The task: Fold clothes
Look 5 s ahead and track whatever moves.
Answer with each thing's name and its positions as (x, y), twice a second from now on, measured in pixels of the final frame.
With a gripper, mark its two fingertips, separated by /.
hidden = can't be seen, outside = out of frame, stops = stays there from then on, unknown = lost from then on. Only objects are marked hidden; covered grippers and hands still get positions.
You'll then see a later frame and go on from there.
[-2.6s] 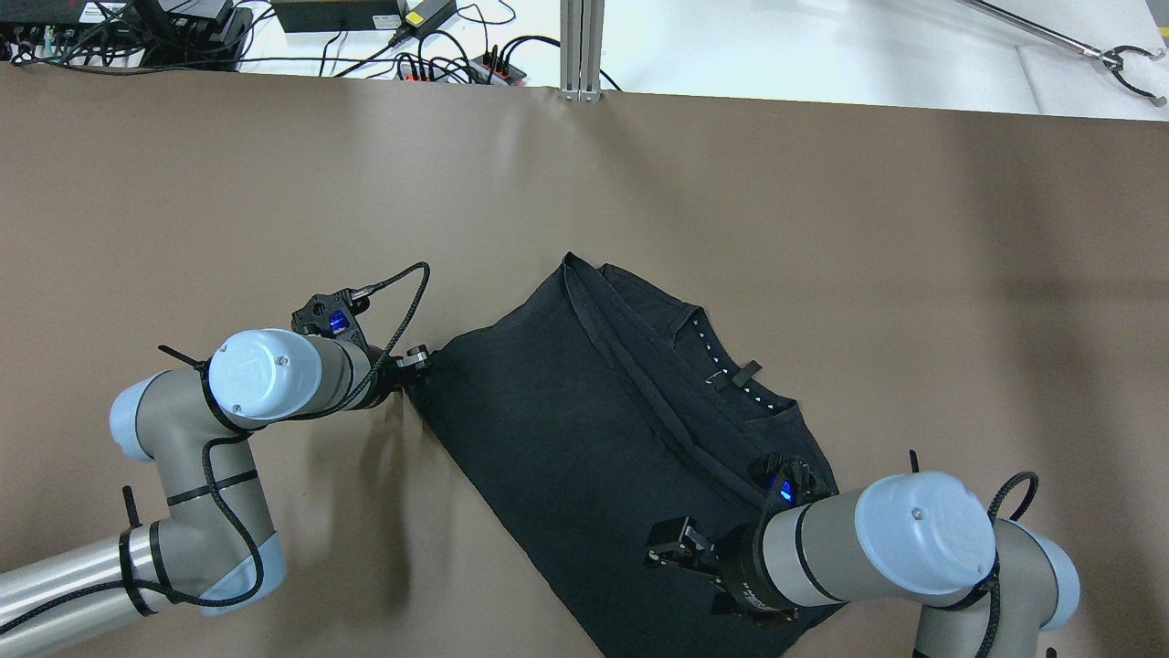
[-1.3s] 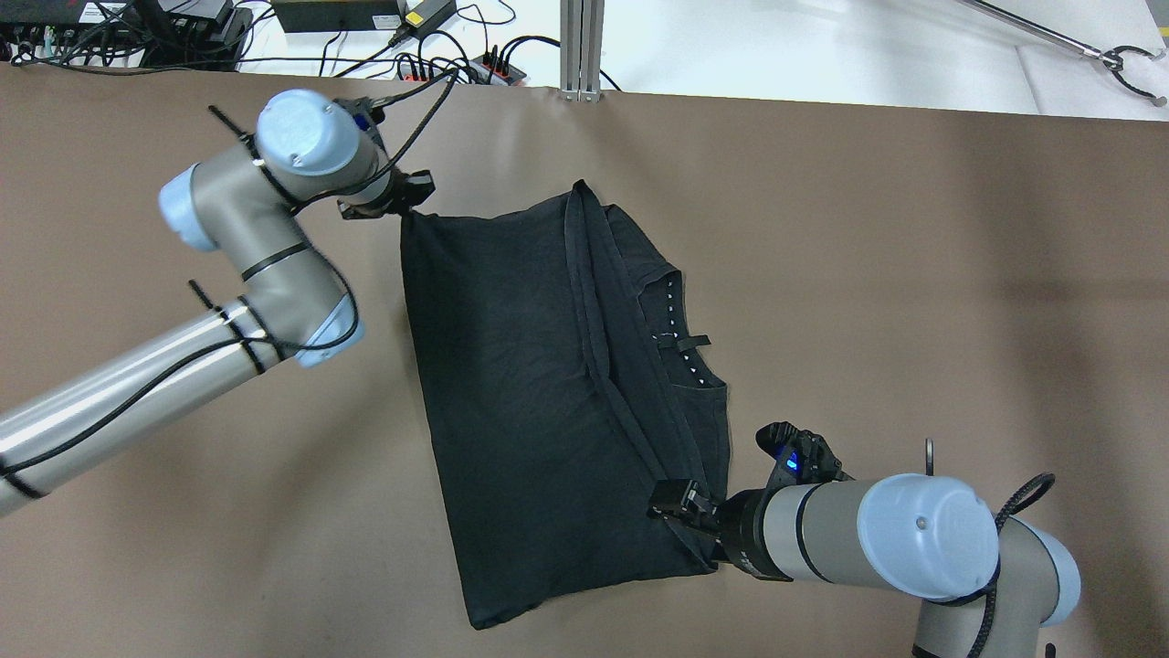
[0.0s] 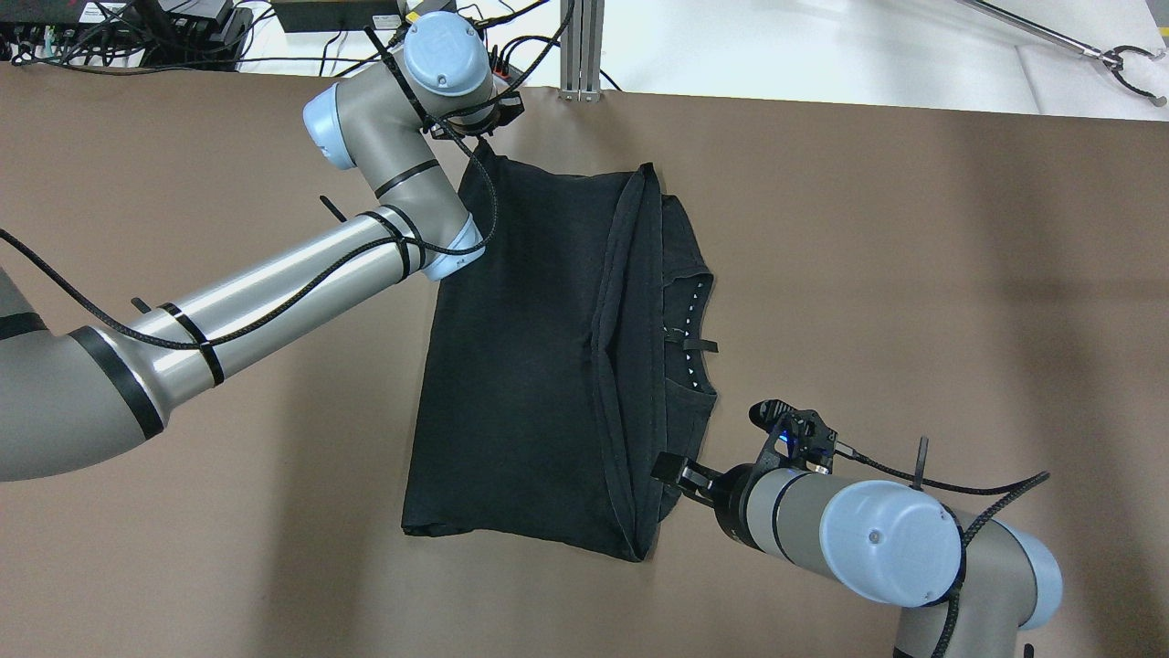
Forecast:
robot's left gripper: (484, 132)/(488, 131) (426, 137)/(468, 126) (381, 160)/(435, 146) (364, 168)/(419, 154) (362, 169)/(416, 154) (362, 168)/(417, 153) (361, 169)/(416, 154) (354, 175)/(409, 160) stops
robot's right gripper: (663, 474)/(724, 506) (623, 468)/(687, 483) (601, 491)/(640, 479) (594, 491)/(622, 478) (598, 489)/(624, 477) (601, 498)/(622, 488) (602, 505)/(618, 497) (611, 494)/(612, 493) (615, 493)/(618, 492) (602, 512)/(626, 500) (614, 509)/(620, 507)

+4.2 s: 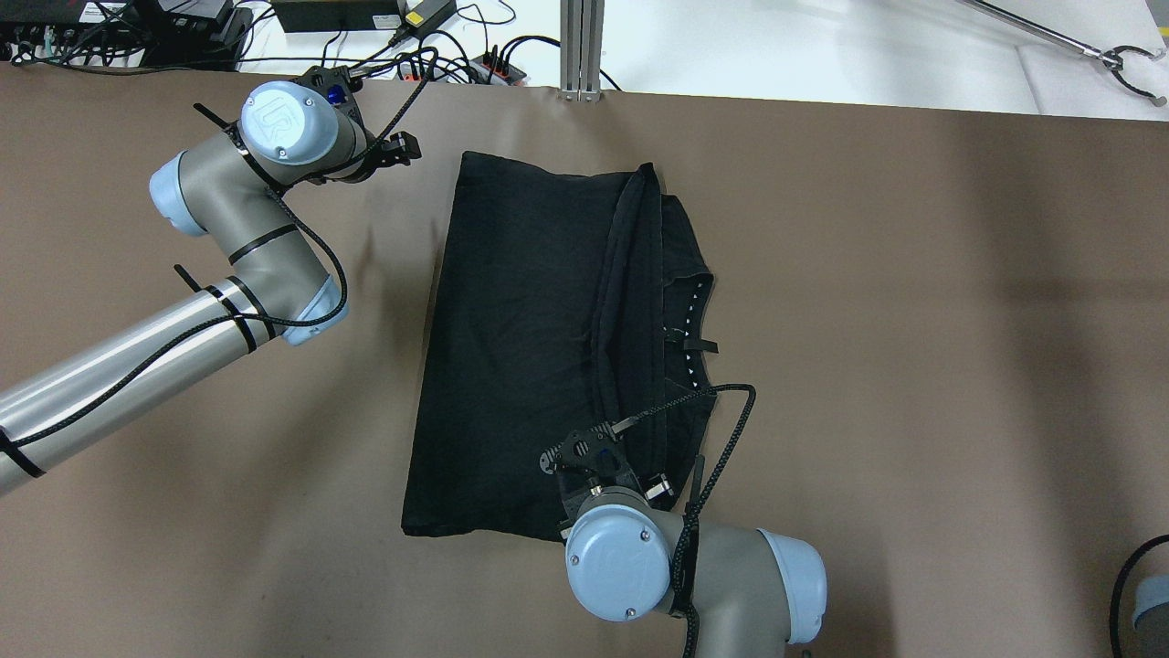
black T-shirt: (553, 356) (553, 356) (553, 356) (553, 356) (562, 368) (569, 377) stops
robot's right gripper: (605, 503)/(624, 494) (605, 512)/(624, 503) (615, 509)/(618, 507) (621, 498)/(621, 498) (658, 516)/(658, 516) (673, 540)/(673, 540) (663, 539)/(691, 529) (630, 471)/(694, 448) (631, 447)/(690, 423) (650, 422)/(707, 397) (698, 393)/(753, 364)

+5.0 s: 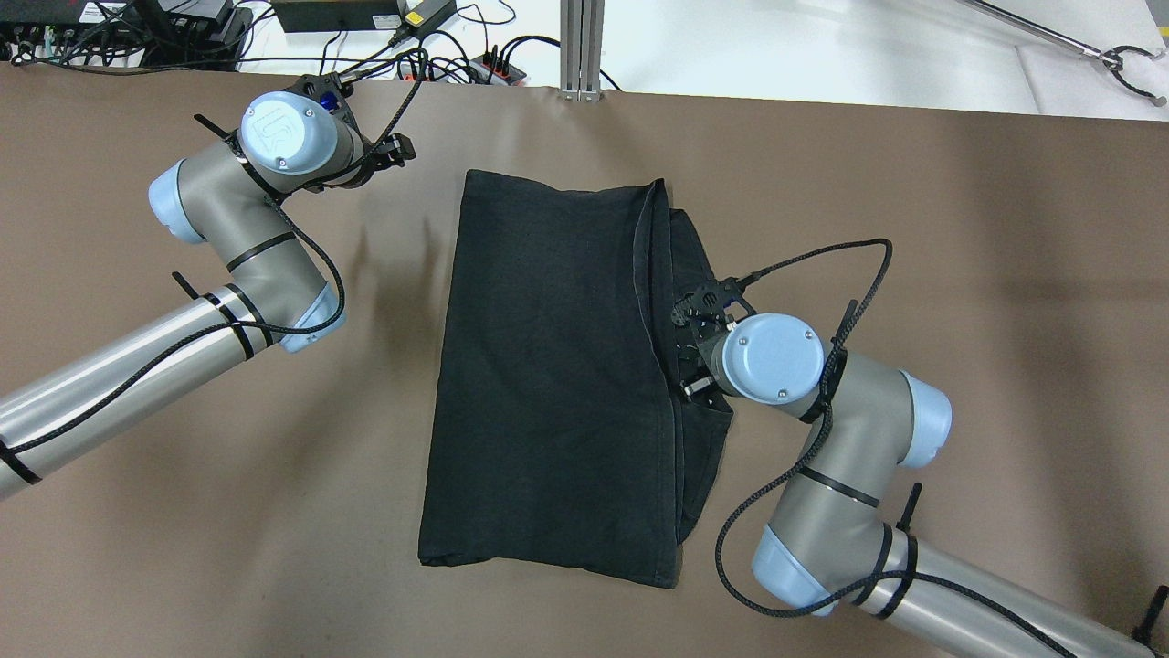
robot's left gripper: (349, 181)/(402, 162) (346, 183)/(398, 164) (345, 184)/(398, 164) (346, 183)/(398, 163) (350, 180)/(402, 160) (357, 184)/(412, 164) (376, 192)/(430, 172) (385, 198)/(440, 178) (391, 205)/(446, 185) stops
robot's right gripper: (697, 386)/(751, 357) (642, 309)/(701, 286) (629, 301)/(684, 281) (670, 298)/(723, 275) (674, 286)/(731, 272) (642, 357)/(700, 387) (631, 474)/(681, 520) (643, 515)/(684, 561) (650, 518)/(681, 552) (661, 527)/(673, 540) (665, 535)/(665, 535)

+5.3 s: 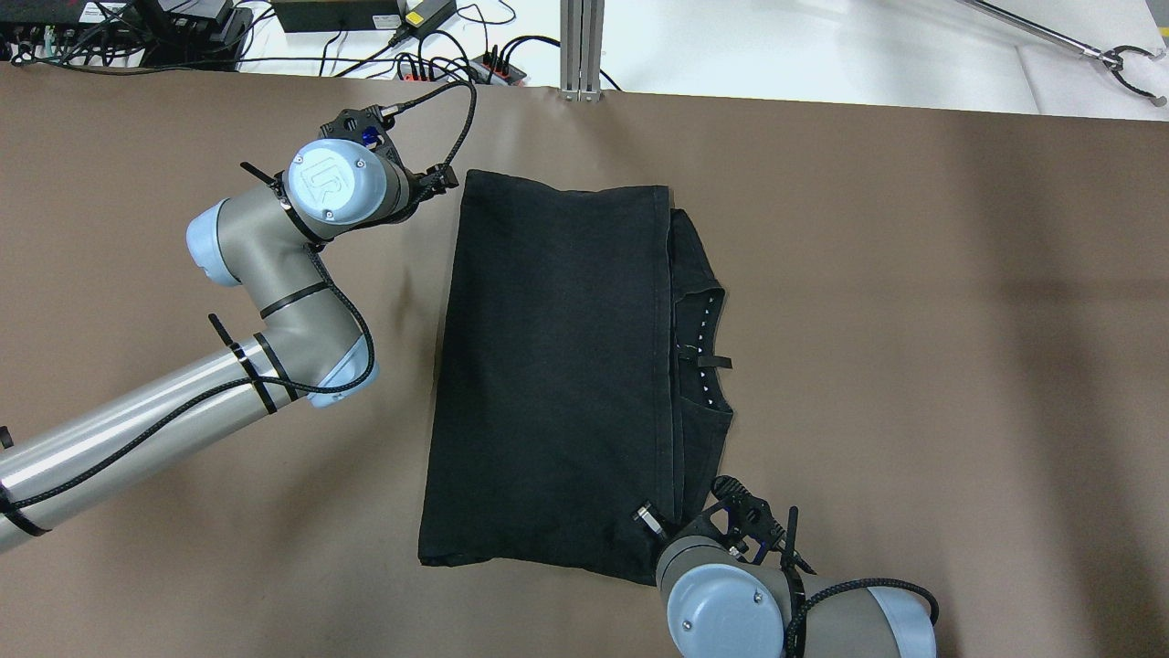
black T-shirt: (570, 378) (570, 378) (573, 382) (579, 390) (579, 393) (578, 401) (577, 408) stops
robot's left gripper: (388, 210)/(442, 188) (387, 212)/(440, 188) (387, 212)/(440, 188) (384, 214)/(437, 190) (391, 212)/(444, 186) (409, 358)/(460, 319) (401, 527)/(446, 489) (410, 566)/(443, 538) (414, 577)/(441, 554) (433, 570)/(434, 569) (450, 550)/(451, 550)
robot's right gripper: (665, 532)/(677, 545) (663, 533)/(690, 562) (669, 541)/(684, 558) (671, 540)/(671, 540) (668, 541)/(668, 541) (653, 561)/(653, 561) (654, 566)/(654, 566) (653, 565)/(653, 565) (653, 563)/(653, 563) (653, 561)/(653, 561) (662, 548)/(662, 548)

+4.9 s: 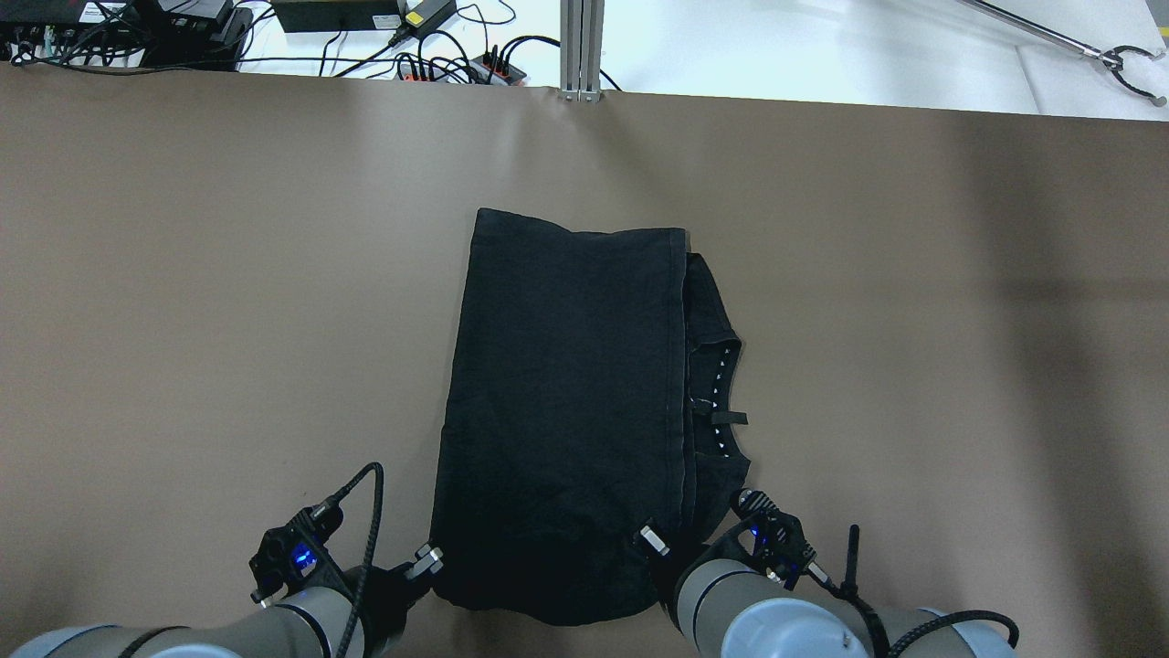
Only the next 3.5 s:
black T-shirt: (583, 420) (584, 373) (586, 325) (586, 303) stops
robot's left gripper: (446, 563)/(447, 562) (476, 396)/(477, 395) (486, 242)/(487, 241) (479, 182)/(489, 172) (447, 160)/(482, 127) (354, 145)/(405, 117) (76, 162)/(147, 161) outside
robot's right gripper: (660, 556)/(660, 556) (679, 442)/(679, 442) (671, 288)/(671, 288) (678, 212)/(683, 216) (678, 184)/(719, 217) (760, 189)/(813, 213) (944, 188)/(1009, 188) (1157, 219)/outside

